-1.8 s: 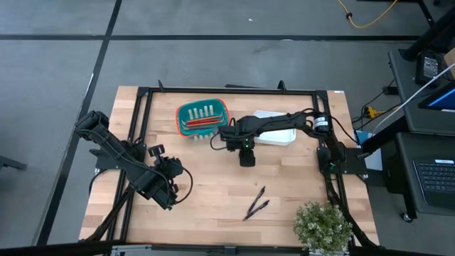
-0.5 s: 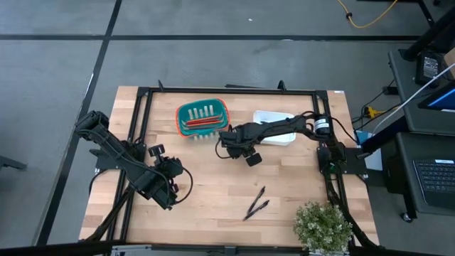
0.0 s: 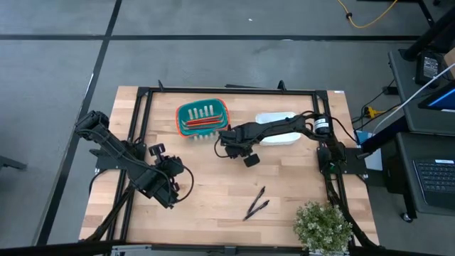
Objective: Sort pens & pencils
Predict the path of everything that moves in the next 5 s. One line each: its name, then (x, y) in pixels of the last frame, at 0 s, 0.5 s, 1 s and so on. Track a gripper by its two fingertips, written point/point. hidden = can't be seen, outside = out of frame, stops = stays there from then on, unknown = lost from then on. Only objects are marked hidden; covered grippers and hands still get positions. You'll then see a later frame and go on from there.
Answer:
black pen: hidden hidden hidden hidden hidden (234, 141) (231, 148) (230, 153) stops
robot's right gripper: (242, 152)/(240, 149) (230, 159)/(229, 158) (229, 167)/(228, 165) (229, 157)/(229, 156) (242, 143)/(242, 141) (245, 133)/(245, 133) (239, 139)/(239, 138) (229, 153)/(229, 148) (227, 152)/(229, 147) stops

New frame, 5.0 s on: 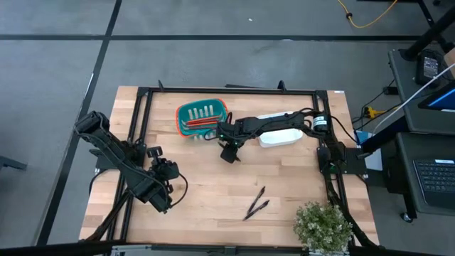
black pen: (230, 153) (220, 149) (220, 149) (220, 149) (220, 149) (220, 149) (220, 149) (220, 151) (222, 152) (224, 155) (225, 158)
robot's right gripper: (229, 149)/(231, 145) (229, 151)/(232, 146) (231, 158)/(233, 153) (222, 155)/(221, 149) (219, 152)/(217, 146) (218, 156)/(216, 150) (218, 158)/(216, 152) (217, 158)/(215, 153) (217, 160)/(215, 155) (217, 160)/(216, 158) (219, 164)/(218, 159)

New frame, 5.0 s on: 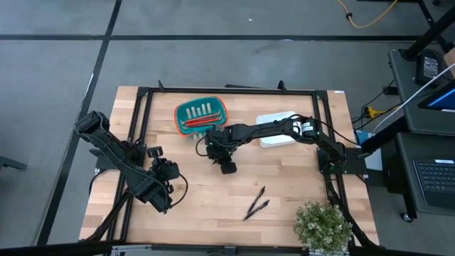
black pen: (225, 158) (227, 159) (227, 161) (227, 164) (226, 167) (227, 172) (227, 173) (227, 172) (227, 172) (229, 171) (231, 170)
robot's right gripper: (219, 164)/(218, 159) (220, 164)/(219, 159) (221, 166)/(221, 164) (219, 171)/(219, 169) (220, 169)/(220, 168) (224, 169)/(224, 167) (228, 171)/(228, 164) (227, 178)/(227, 170) (228, 176)/(228, 172) stops

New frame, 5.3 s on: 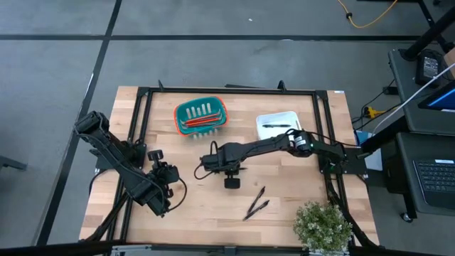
black pen: (232, 170) (235, 164) (241, 154) (263, 134) (279, 128) (279, 130) (276, 132) hidden (276, 132) stops
robot's left gripper: (171, 165)/(172, 168) (172, 166)/(172, 168) (172, 167)/(172, 170) (172, 169)/(172, 172) (172, 170)/(172, 172) (173, 166)/(174, 168) (173, 166)/(174, 168) (179, 170)/(179, 173) (213, 177)/(214, 179) (238, 198)/(238, 200) (249, 202)/(249, 204)
robot's right gripper: (233, 171)/(233, 170) (236, 169)/(236, 168) (240, 154)/(240, 153) (255, 133)/(256, 132) (275, 127)/(275, 126) (276, 131)/(276, 129) (274, 131)/(277, 127) (263, 149)/(265, 145) (265, 180)/(267, 177) (266, 178)/(268, 175) (272, 162)/(274, 159)

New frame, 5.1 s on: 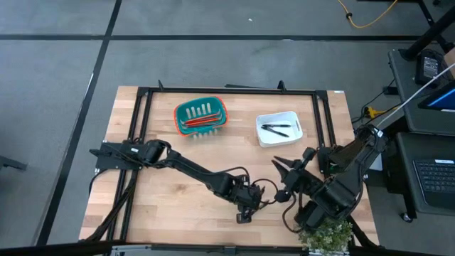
robot's left gripper: (250, 202)/(250, 204) (256, 205)/(256, 207) (245, 205)/(245, 207) (228, 186)/(228, 188) (209, 175)/(210, 177) (210, 175)/(210, 177) (211, 169)/(212, 171) stops
robot's right gripper: (272, 160)/(274, 157) (278, 144)/(280, 141) (271, 136)/(273, 132) (263, 157)/(264, 153) (261, 191)/(261, 188) (263, 206)/(263, 203) (262, 203)/(262, 200) (262, 210)/(261, 207) (262, 210)/(261, 208) stops

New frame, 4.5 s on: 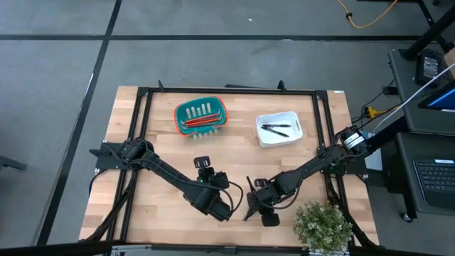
black pen: (256, 200) (256, 200) (256, 201) hidden hidden hidden hidden hidden hidden (263, 152) (262, 150)
black pen: (256, 210) (256, 210) (256, 210) (256, 210) (255, 208) (255, 205) (255, 203) (255, 201) (255, 198) stops
robot's left gripper: (212, 168)/(212, 170) (212, 169)/(212, 171) (212, 169)/(212, 171) (211, 170)/(212, 172) (211, 170)/(212, 173) (211, 170)/(212, 173) (211, 170)/(212, 173) (211, 171)/(212, 173) (208, 167)/(208, 170) (196, 161)/(196, 163) (186, 161)/(187, 163)
robot's right gripper: (259, 212)/(258, 206) (260, 213)/(258, 206) (259, 212)/(258, 206) (258, 212)/(257, 206) (258, 210)/(258, 206) (259, 208)/(259, 206) (260, 207)/(260, 206) (259, 205)/(259, 204) (266, 192)/(266, 191) (270, 169)/(270, 169) (259, 170)/(260, 167)

